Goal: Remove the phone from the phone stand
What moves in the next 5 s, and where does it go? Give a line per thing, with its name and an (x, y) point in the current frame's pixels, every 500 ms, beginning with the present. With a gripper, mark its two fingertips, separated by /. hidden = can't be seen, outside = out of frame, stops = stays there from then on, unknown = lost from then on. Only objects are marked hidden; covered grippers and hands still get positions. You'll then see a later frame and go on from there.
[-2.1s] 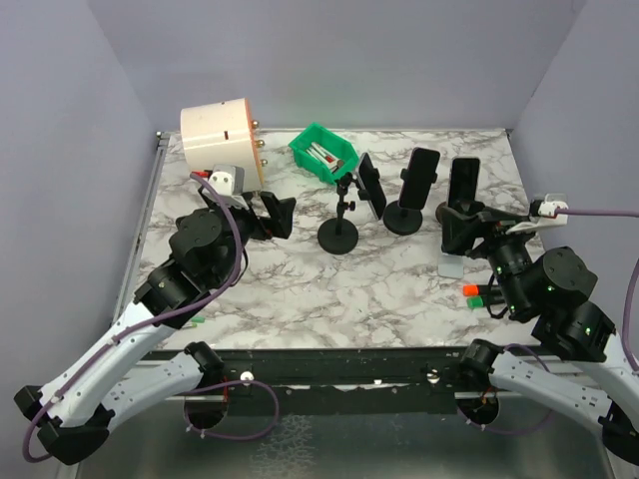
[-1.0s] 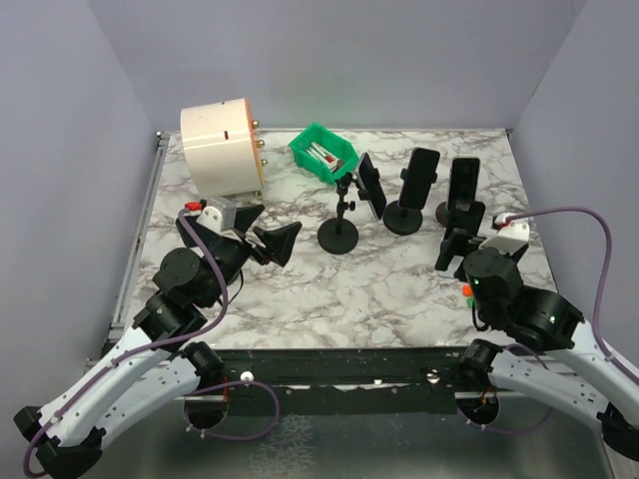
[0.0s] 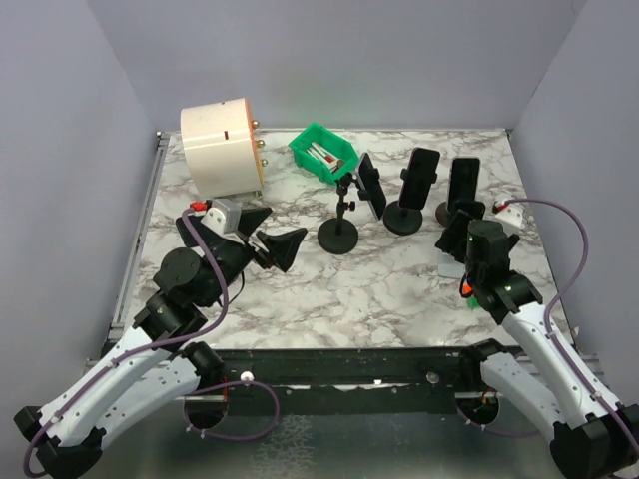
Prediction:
black phone with blue edge: (458, 233) (458, 233) (458, 233) (458, 232) (457, 231) (459, 230) (462, 229) (478, 201) (498, 194) (513, 206) (504, 214)
robot's right gripper: (448, 230)/(482, 245) (451, 222)/(484, 237) (451, 222)/(484, 236) (448, 222)/(480, 235) (449, 222)/(479, 234) (451, 224)/(479, 234) (456, 224)/(484, 234) (468, 190)/(498, 203) (504, 188)/(530, 206) (507, 213)/(530, 233) (502, 185)/(528, 204)

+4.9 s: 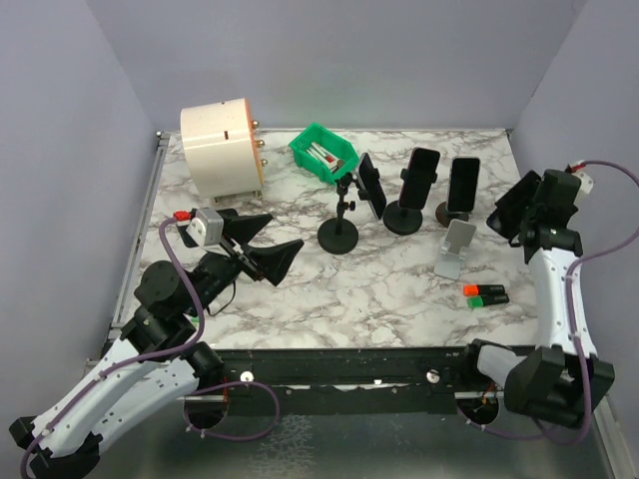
black phone with blue edge: (513, 208) (467, 238) (427, 265) (411, 275) (397, 284) (393, 286) stops
robot's left gripper: (274, 215)/(303, 239) (279, 215)/(309, 238) (285, 217)/(316, 237) stops
robot's right gripper: (505, 198)/(529, 219) (456, 217)/(485, 223) (412, 267)/(435, 266) (385, 291)/(412, 288) (382, 283)/(410, 287) (378, 284)/(405, 288) (377, 283)/(404, 289) (380, 276)/(414, 284) (443, 227)/(479, 243) (450, 221)/(483, 235) (445, 220)/(478, 233)

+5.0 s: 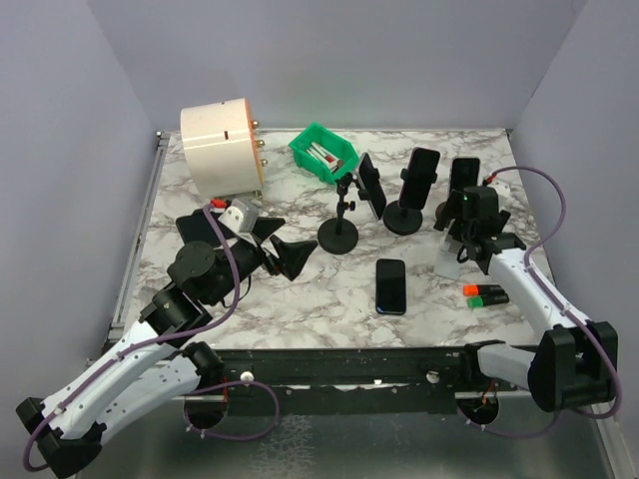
silver folding phone stand: (454, 249) (454, 249) (467, 242) (501, 221) (500, 202) (501, 207) (501, 207) (501, 207) (501, 207) (501, 207) hidden
robot's right gripper: (445, 220)/(478, 233) (445, 226)/(475, 238) (458, 221)/(483, 231) (508, 196)/(531, 212) (501, 181)/(522, 195) (497, 186)/(522, 200) (505, 175)/(534, 194) (483, 137)/(512, 152) (399, 196)/(428, 194) (368, 199)/(397, 185) (365, 172)/(392, 152)

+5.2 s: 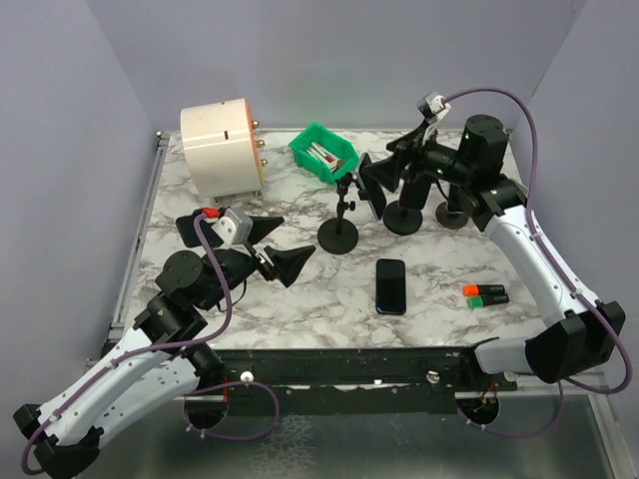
black round-base clamp stand: (341, 215) (341, 215) (341, 215) (341, 215) (341, 215) (341, 219) (345, 243) (355, 263) (340, 272) stops
black phone with grey back: (371, 186) (371, 186) (371, 186) (371, 187) (371, 187) (369, 191) (365, 215) (373, 234) (366, 238) stops
robot's left gripper: (286, 219)/(315, 246) (289, 219)/(317, 246) (290, 220)/(319, 247) (292, 221)/(320, 248) (293, 221)/(320, 249) (293, 221)/(321, 249) (293, 221)/(321, 248) (295, 221)/(323, 248) (289, 218)/(319, 245) (309, 237)/(332, 266) (302, 232)/(327, 251)
robot's right gripper: (364, 169)/(385, 147) (364, 172)/(379, 152) (361, 174)/(374, 154) (358, 177)/(371, 156) (351, 185)/(364, 162) (351, 184)/(363, 164) (349, 218)/(361, 194) (355, 233)/(366, 209) (348, 230)/(357, 207) (350, 239)/(360, 217) (349, 227)/(368, 211)

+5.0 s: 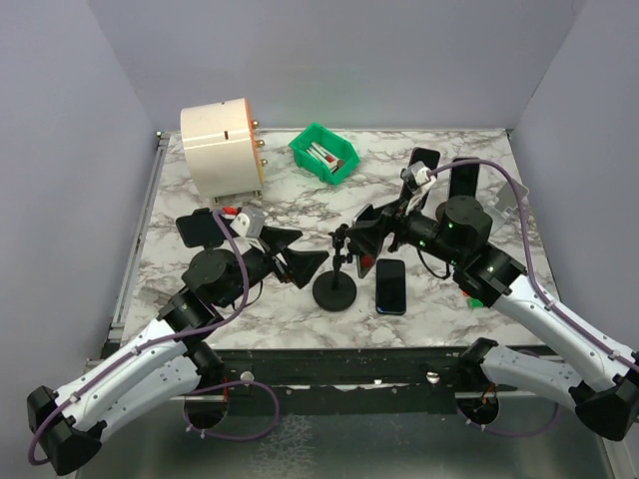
black round-base clamp stand: (337, 269) (337, 262) (344, 249) stops
black phone with grey back: (365, 241) (352, 237) (353, 226) (356, 226) (364, 223) stops
robot's left gripper: (302, 232)/(327, 251) (289, 228)/(316, 246) stops
robot's right gripper: (349, 227)/(368, 211) (335, 223)/(359, 207) (333, 213)/(359, 198) (339, 212)/(365, 196) (346, 215)/(372, 194) (338, 219)/(369, 197) (345, 223)/(377, 199) (349, 230)/(381, 205) (345, 224)/(379, 201) (345, 221)/(377, 198) (348, 218)/(375, 200)

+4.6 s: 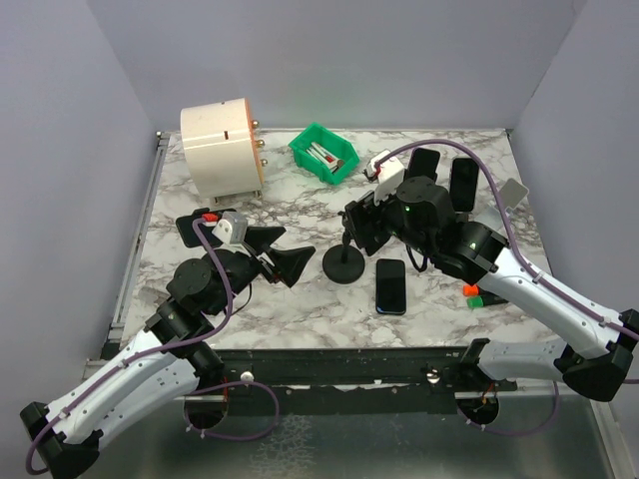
black phone with grey back: (367, 223) (369, 223) (364, 226) (363, 227) (363, 227) (362, 227) (362, 227) (359, 229) (359, 230) (363, 234) (367, 238)
robot's left gripper: (286, 228)/(314, 246) (287, 228)/(315, 246) (314, 229)/(339, 248) (335, 222)/(355, 240) (344, 224)/(357, 234) (350, 226)/(355, 231) (349, 227)/(354, 231) (346, 229)/(351, 234) (348, 232)/(352, 237) (348, 235)/(352, 240) (350, 242)/(354, 247)
robot's right gripper: (346, 220)/(377, 198) (348, 217)/(376, 200) (347, 216)/(375, 203) (346, 215)/(375, 203) (346, 215)/(375, 203) (346, 215)/(374, 203) (348, 216)/(377, 203) (348, 218)/(377, 206) (349, 221)/(376, 208) (349, 227)/(374, 211) (353, 234)/(377, 217)

